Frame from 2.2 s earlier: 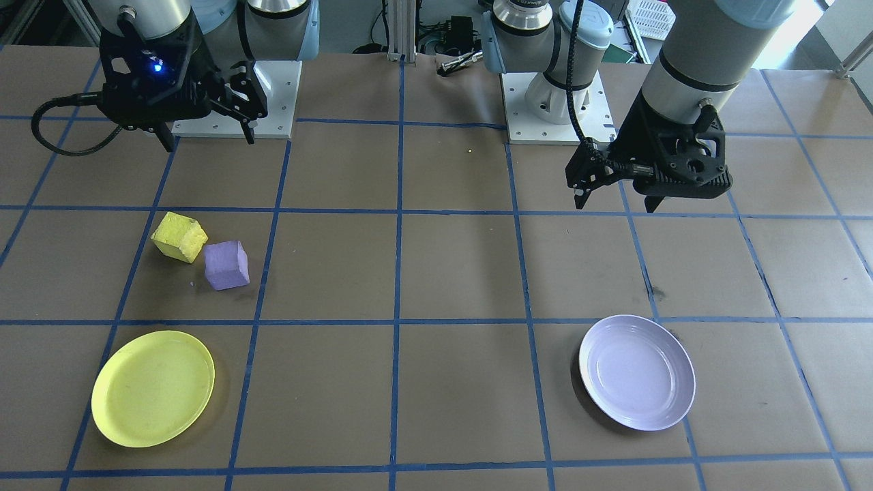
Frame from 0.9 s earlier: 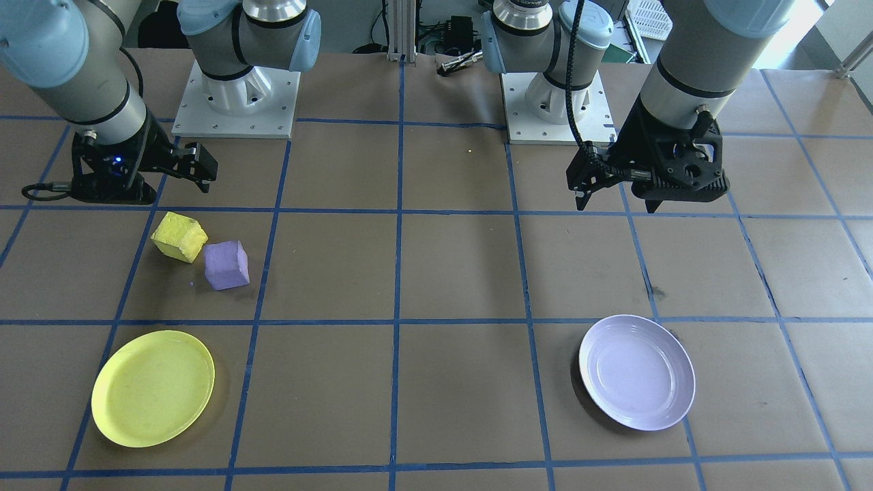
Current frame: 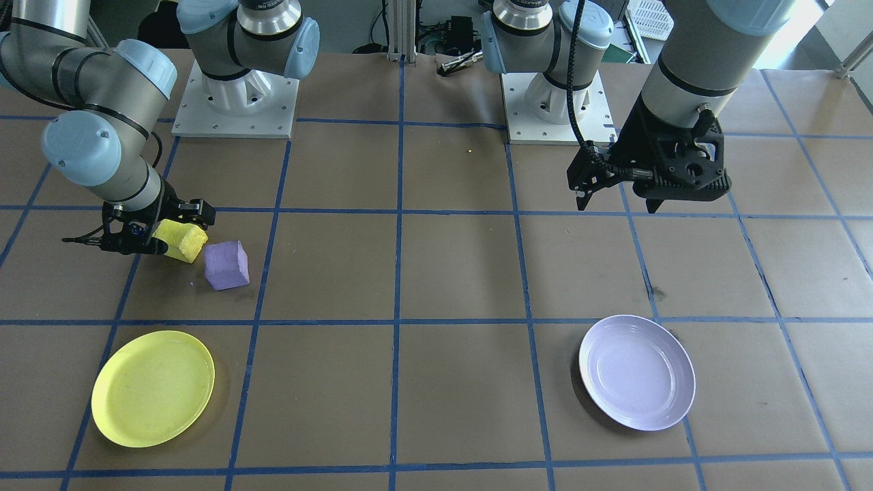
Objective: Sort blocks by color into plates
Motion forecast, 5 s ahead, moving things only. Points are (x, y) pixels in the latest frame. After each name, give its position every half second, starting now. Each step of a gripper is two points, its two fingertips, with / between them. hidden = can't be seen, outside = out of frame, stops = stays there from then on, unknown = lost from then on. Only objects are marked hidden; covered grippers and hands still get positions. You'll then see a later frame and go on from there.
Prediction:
yellow block: (180, 240) (180, 242) (174, 259) (162, 288) (150, 318) (163, 345) (177, 367) stops
purple block: (226, 265) (226, 265) (226, 265) (226, 265) (226, 265) (226, 265) (226, 265) (226, 265) (264, 261) (318, 257) (371, 252)
left gripper: (160, 250)/(203, 229) (158, 252)/(200, 230) (149, 268)/(191, 247) (134, 296)/(177, 277) (119, 324)/(164, 308) (117, 347)/(169, 325) (126, 361)/(184, 333) (187, 323)/(232, 296) (244, 297)/(284, 275) (298, 277)/(337, 261) (352, 257)/(390, 247)

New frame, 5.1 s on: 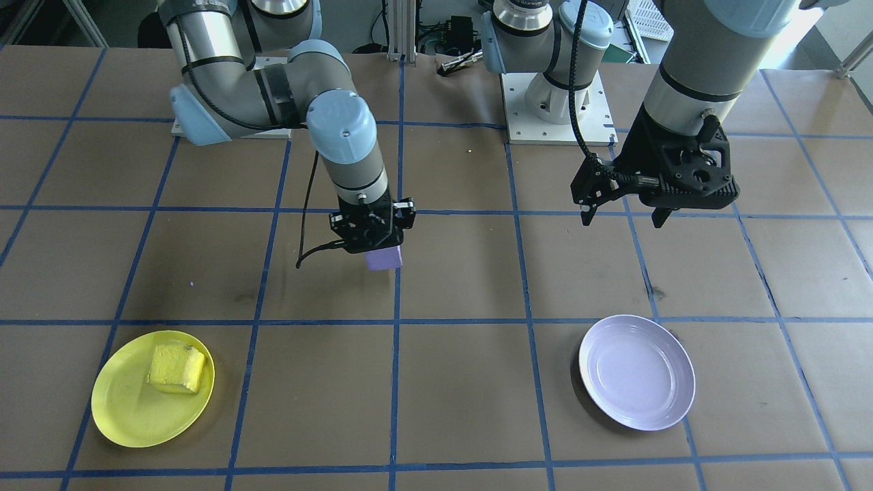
purple block: (383, 251) (426, 255) (457, 258) (457, 258) (457, 258) (457, 258) (457, 258) (457, 258) (457, 258) (460, 256) (527, 290)
left gripper: (364, 252)/(402, 244) (402, 251)/(443, 241) (401, 245)/(448, 235) (308, 228)/(367, 223) (250, 203)/(317, 202) (216, 174)/(287, 175) (187, 149)/(262, 153) stops
right gripper: (587, 225)/(657, 228) (585, 223)/(656, 226) (574, 224)/(643, 227) (540, 230)/(605, 234) (507, 239)/(565, 250) (474, 251)/(523, 272) (446, 261)/(487, 290) (443, 266)/(481, 285) (442, 269)/(476, 279) (447, 266)/(477, 272) (519, 293)/(545, 307)

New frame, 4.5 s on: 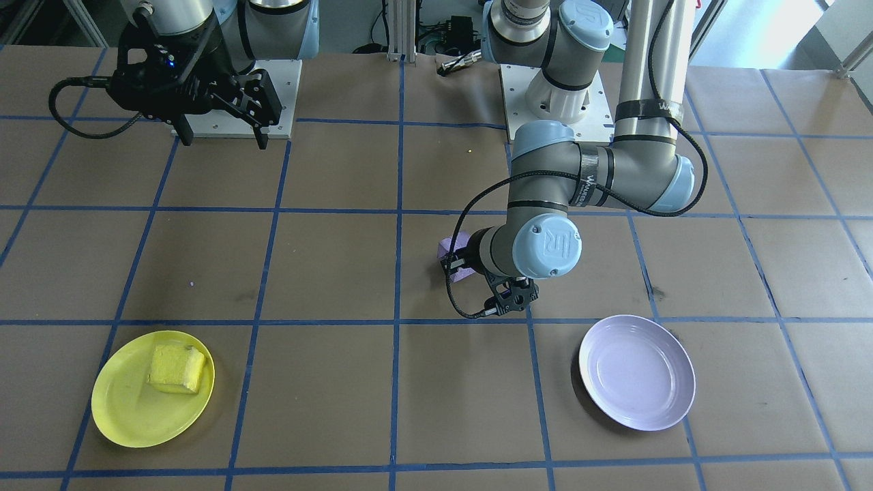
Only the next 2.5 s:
purple block: (460, 256) (528, 290) (596, 324) (640, 354) (634, 371) (634, 373)
right gripper: (447, 266)/(477, 271) (520, 293)/(546, 307) (592, 321)/(614, 343) (637, 343)/(664, 377) (631, 340)/(684, 382) (638, 313)/(720, 337)

